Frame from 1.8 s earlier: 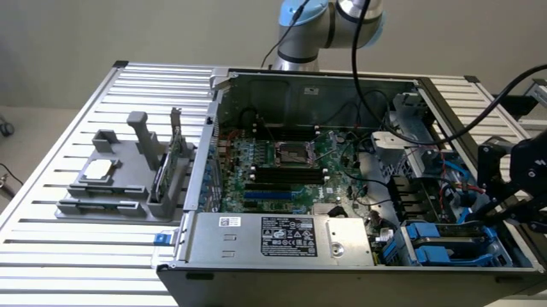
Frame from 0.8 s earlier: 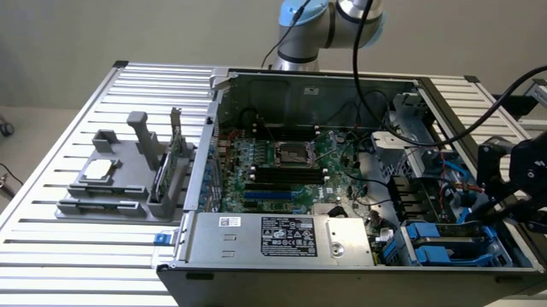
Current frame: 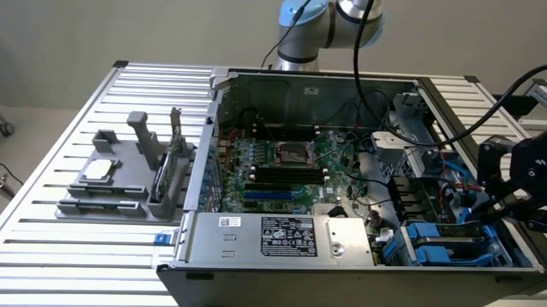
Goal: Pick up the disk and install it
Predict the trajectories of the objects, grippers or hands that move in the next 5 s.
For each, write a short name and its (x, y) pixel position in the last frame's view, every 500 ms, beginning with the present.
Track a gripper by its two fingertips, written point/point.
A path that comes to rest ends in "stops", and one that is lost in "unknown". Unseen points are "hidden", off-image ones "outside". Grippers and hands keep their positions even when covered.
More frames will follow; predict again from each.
gripper: (484, 219)/(476, 211) (490, 214)/(482, 207) (495, 212)/(486, 204) (497, 215)/(488, 207) (497, 219)/(489, 211) (497, 222)/(489, 214) (498, 224)/(487, 213) (498, 225)/(484, 212) (494, 227)/(480, 214) (491, 227)/(477, 214) (487, 225)/(474, 212)

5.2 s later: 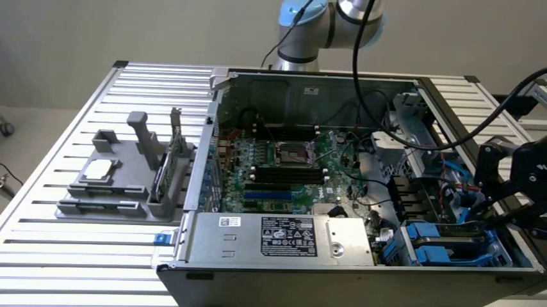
gripper: (486, 225)/(473, 212) (485, 224)/(472, 211) (484, 224)/(471, 211) (485, 223)/(472, 211) (484, 223)/(471, 210) (482, 222)/(471, 211) (478, 218)/(473, 214) (477, 217)/(473, 213) (477, 214)/(472, 210) (475, 209)/(471, 204) (472, 208)/(468, 203)

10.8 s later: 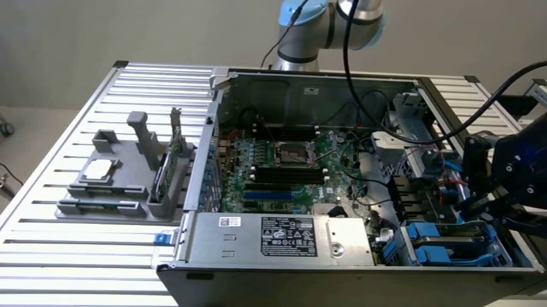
gripper: (464, 215)/(461, 210) (468, 223)/(464, 219) (470, 228)/(466, 223) (471, 227)/(467, 222) (471, 228)/(466, 223) (470, 225)/(466, 220) (470, 223)/(465, 218) (469, 223)/(465, 219) (468, 221)/(464, 217) (465, 214)/(461, 210) (466, 214)/(462, 209)

